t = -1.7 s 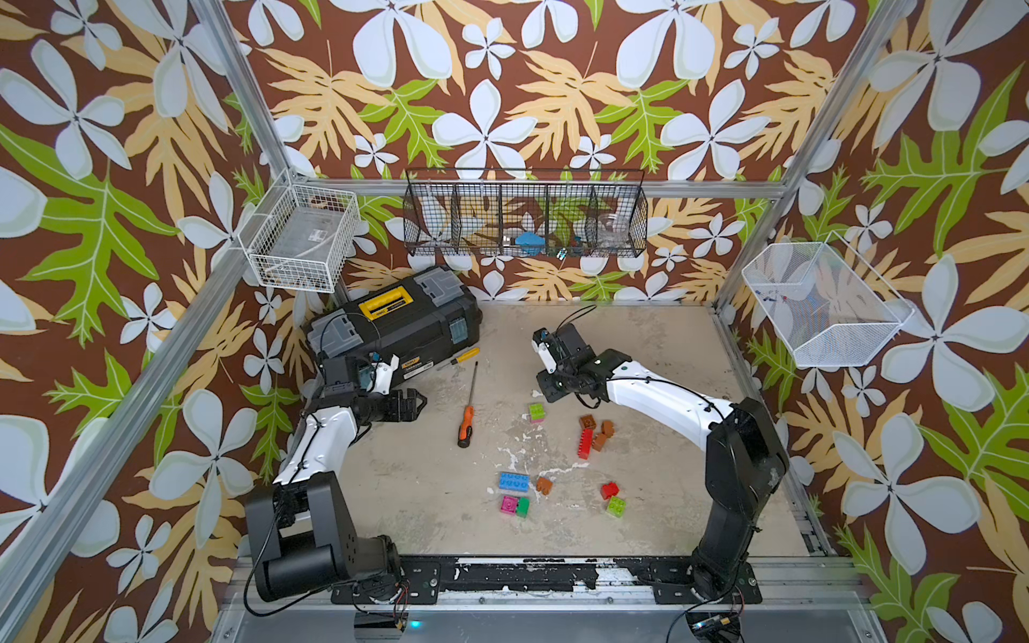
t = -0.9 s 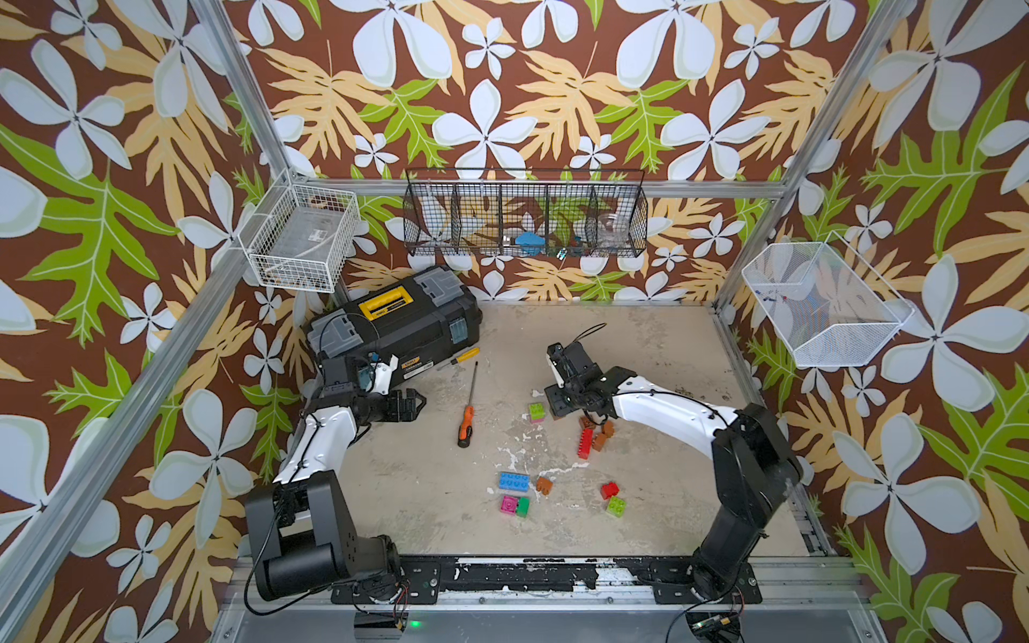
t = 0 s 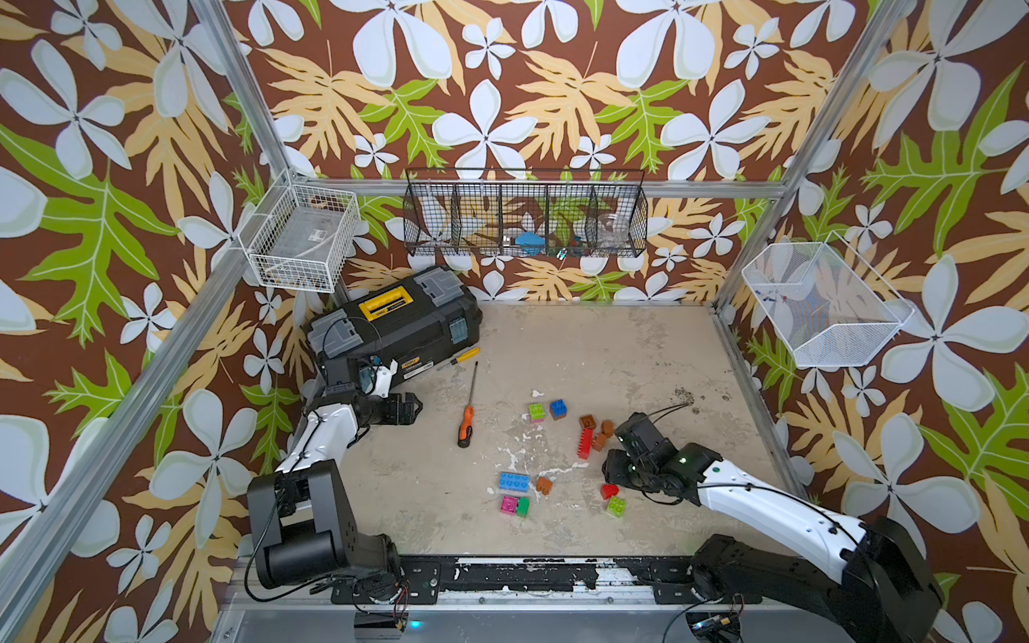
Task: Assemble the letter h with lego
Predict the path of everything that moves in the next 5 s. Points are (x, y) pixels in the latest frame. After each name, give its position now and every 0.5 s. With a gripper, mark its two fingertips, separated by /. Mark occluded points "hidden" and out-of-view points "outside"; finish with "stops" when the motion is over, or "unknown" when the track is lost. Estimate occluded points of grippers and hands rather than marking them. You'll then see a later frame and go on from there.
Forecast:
small red brick: (609, 490) hidden hidden (561, 429) hidden hidden hidden hidden hidden (508, 424) hidden
robot's left gripper: (388, 406)/(421, 406) (385, 401)/(419, 403) (392, 399)/(424, 402) (428, 386)/(453, 394) (476, 401)/(490, 407) (505, 413)/(517, 418) (506, 418)/(520, 425) (514, 422)/(524, 427) (520, 425)/(525, 428) (503, 411)/(513, 417) (500, 426)/(511, 436)
robot's right gripper: (604, 469)/(625, 474) (598, 494)/(622, 490) (601, 488)/(616, 483) (577, 446)/(589, 442) (524, 425)/(534, 415) (507, 429)/(515, 416) (505, 427)/(514, 415) (507, 426)/(516, 413) (511, 426)/(519, 413) (531, 446)/(554, 421) (569, 435)/(596, 426)

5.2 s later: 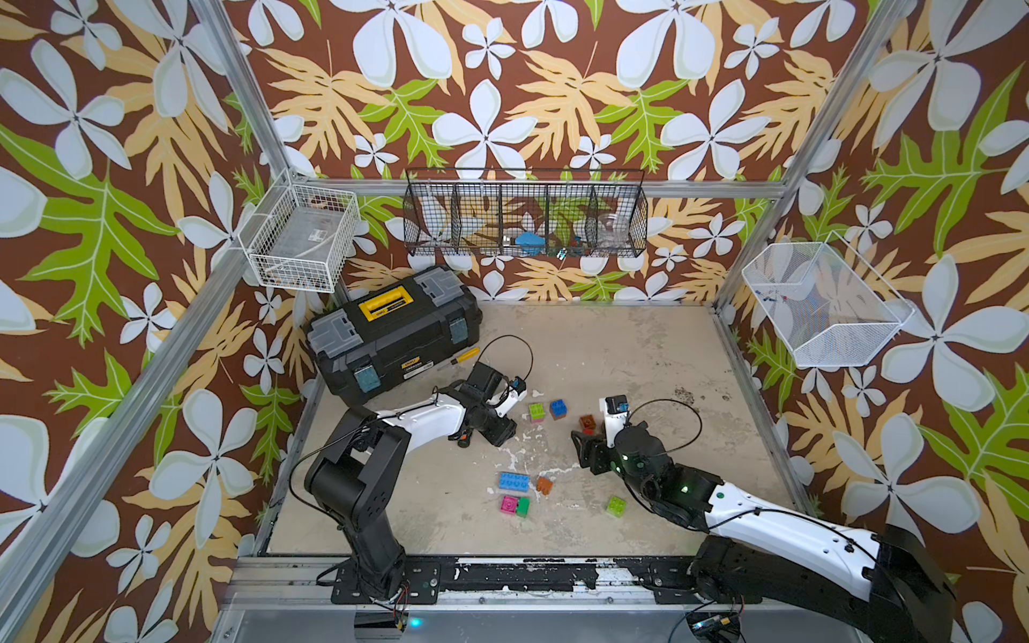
small orange-brown brick: hidden hidden hidden (598, 440) hidden hidden (601, 450) hidden hidden hidden (577, 474)
robot's left gripper: (498, 420)/(513, 434) (478, 394)/(504, 416) (408, 410)/(441, 423) (402, 401)/(437, 412) (401, 400)/(437, 412) (402, 399)/(437, 412) (403, 399)/(439, 412) (405, 400)/(440, 413) (408, 400)/(443, 415) (422, 388)/(453, 412) (453, 393)/(473, 428)
robot's right gripper: (573, 433)/(601, 427) (565, 423)/(592, 418) (596, 459)/(617, 465) (614, 470)/(637, 480) (596, 429)/(610, 436) (594, 431)/(604, 437) (600, 433)/(612, 438) (595, 440)/(612, 442) (598, 447)/(612, 446) (592, 443)/(606, 443) (569, 477)/(581, 481)

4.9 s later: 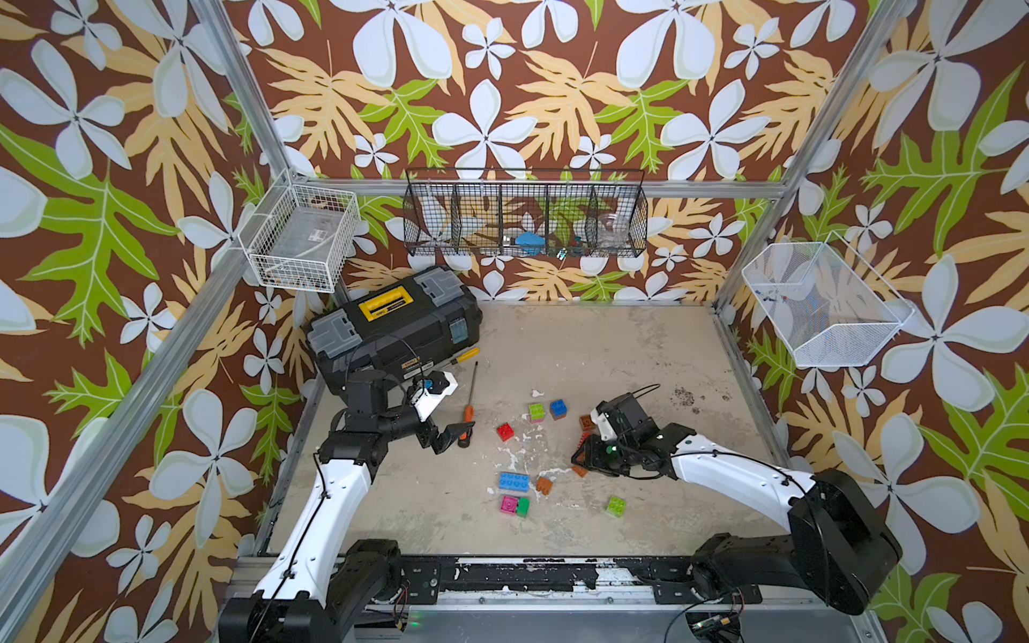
small orange-brown brick: (579, 468) (571, 500) (560, 519) hidden hidden (547, 453) (524, 428) (503, 421) (490, 422) (486, 413) (482, 405)
robot's left gripper: (451, 386)/(472, 422) (452, 410)/(473, 443) (439, 411)/(465, 441) (436, 408)/(463, 438) (437, 408)/(463, 439) (453, 378)/(474, 409) (481, 390)/(485, 391) (500, 413)/(497, 410) (503, 416)/(501, 416) (499, 408)/(498, 410) (489, 382)/(496, 388)
robot's right gripper: (572, 461)/(584, 465) (563, 487)/(580, 492) (568, 476)/(588, 471) (555, 528)/(573, 505) (556, 523)/(566, 511) (535, 455)/(545, 447) (518, 421)/(527, 409) (497, 427)/(504, 412) (488, 428)/(494, 413) (509, 452)/(523, 418) (543, 479)/(555, 426)

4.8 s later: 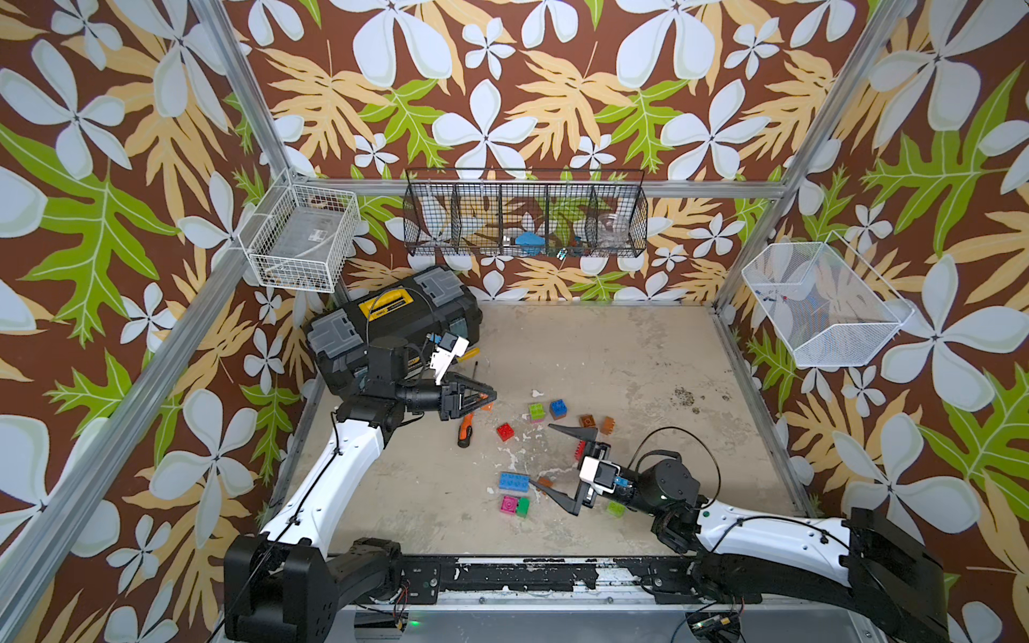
small orange-brown brick: (482, 405) hidden hidden hidden hidden hidden hidden hidden (519, 432) stops
robot's left gripper: (491, 389)/(495, 394) (497, 380)/(506, 389) (516, 405)/(524, 415) (506, 415)/(514, 425) (506, 421)/(513, 430) (508, 419)/(515, 429) (511, 419)/(518, 429) (512, 422)/(518, 433) (508, 403)/(521, 423) (455, 397)/(474, 412) (421, 400)/(446, 410)
robot's right gripper: (531, 478)/(549, 426) (563, 475)/(567, 427) (594, 407)/(619, 406) (606, 421)/(638, 422) (607, 420)/(639, 422) (606, 418)/(639, 420) (606, 419)/(638, 420) (605, 423)/(637, 425) (603, 417)/(631, 423) (542, 419)/(567, 414) (522, 437)/(545, 428)

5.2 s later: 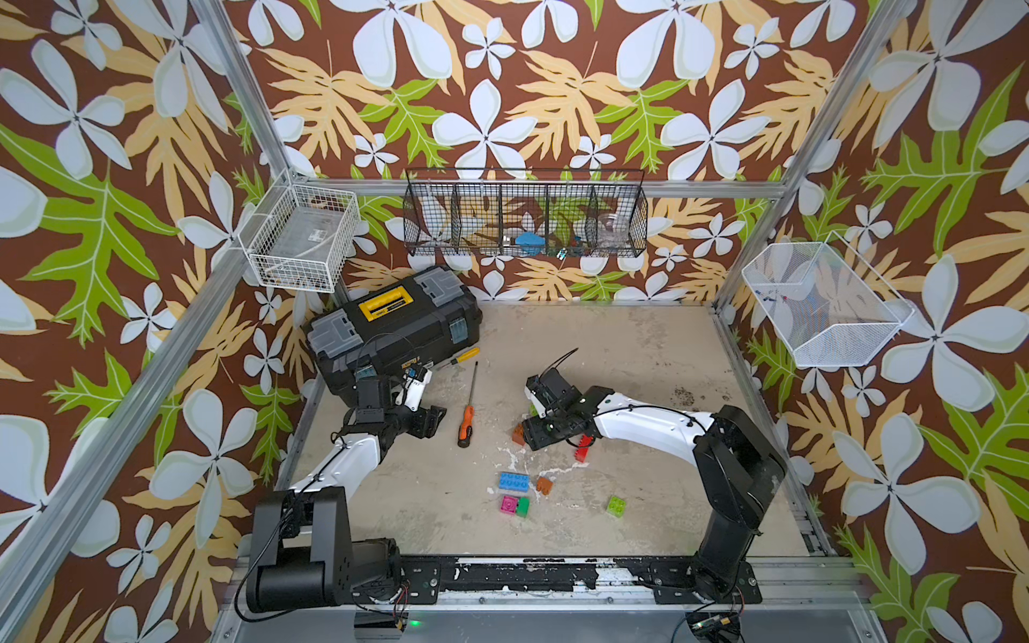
long red brick: (584, 445) (584, 445) (584, 445) hidden (549, 418) (532, 418) (532, 422) (546, 427) hidden (556, 450) (556, 450)
robot's left gripper: (420, 402)/(444, 411) (407, 399)/(442, 411) (408, 398)/(443, 410) (438, 366)/(466, 381) (505, 402)/(520, 401) (518, 409)/(530, 409) (529, 414)/(534, 415) (541, 404)/(550, 409) (562, 433)/(569, 445) (558, 435)/(564, 448) (564, 424)/(577, 452)
robot's right gripper: (525, 438)/(548, 429) (558, 426)/(583, 422) (578, 444)/(593, 446) (566, 430)/(575, 429) (539, 423)/(546, 417) (522, 419)/(529, 413) (520, 421)/(527, 414) (574, 414)/(597, 406) (644, 421)/(661, 435) stops

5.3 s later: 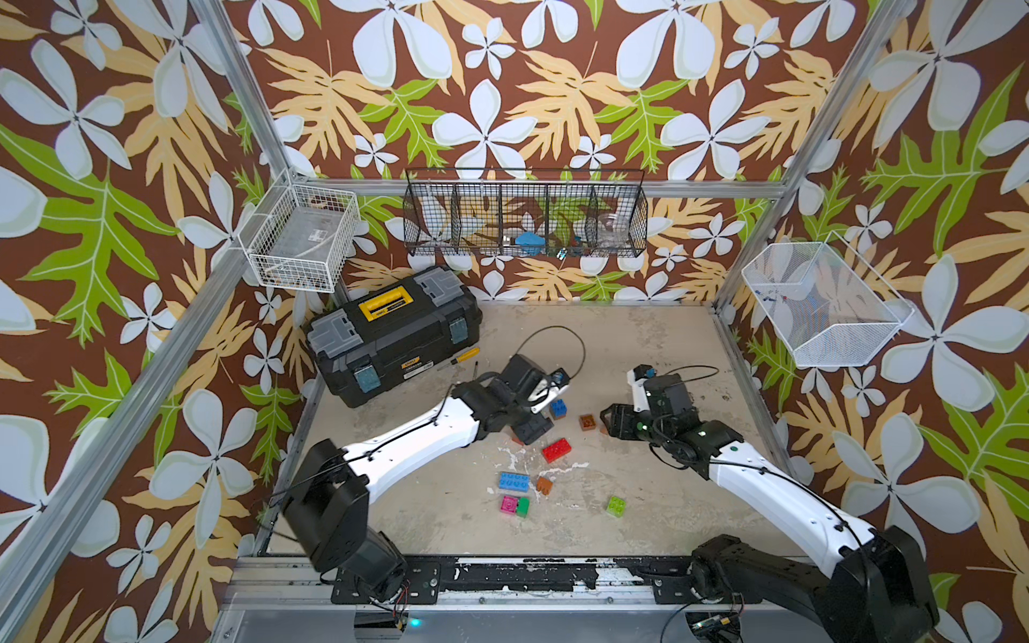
robot's left gripper: (527, 398)/(545, 426) (424, 405)/(459, 424) (413, 402)/(449, 415) (399, 398)/(437, 409) stops
robot's right gripper: (602, 415)/(623, 417) (549, 414)/(568, 408) (548, 412)/(564, 406) (558, 414)/(569, 410) (549, 439)/(560, 435) (545, 445)/(556, 440) (544, 444)/(555, 439) (552, 453)/(563, 447) (550, 453)/(561, 447) stops

